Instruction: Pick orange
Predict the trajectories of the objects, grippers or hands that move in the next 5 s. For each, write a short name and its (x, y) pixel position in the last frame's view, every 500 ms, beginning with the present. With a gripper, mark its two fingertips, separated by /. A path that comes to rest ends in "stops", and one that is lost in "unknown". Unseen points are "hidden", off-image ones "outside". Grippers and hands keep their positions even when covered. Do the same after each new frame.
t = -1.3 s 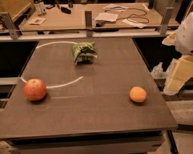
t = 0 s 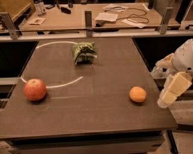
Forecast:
orange: (138, 94) (138, 94) (138, 94) (138, 94) (138, 94) (138, 94) (138, 94) (138, 98) (144, 94) (152, 88) (155, 79)
robot gripper: (157, 64)/(160, 104) (151, 71)/(155, 115) (145, 76)/(149, 122) (143, 78)/(144, 121) (144, 77)/(145, 117) (140, 78)/(143, 115) (135, 81)/(139, 114) (134, 91)/(136, 109) (139, 89)/(140, 103) (147, 83)/(148, 97) (149, 74)/(150, 88)

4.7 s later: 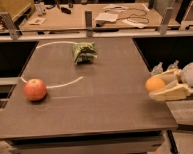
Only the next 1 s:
orange: (155, 85) (155, 76) (156, 66)
robot gripper: (150, 81)/(150, 94) (149, 71)/(150, 85) (148, 61)/(149, 76)

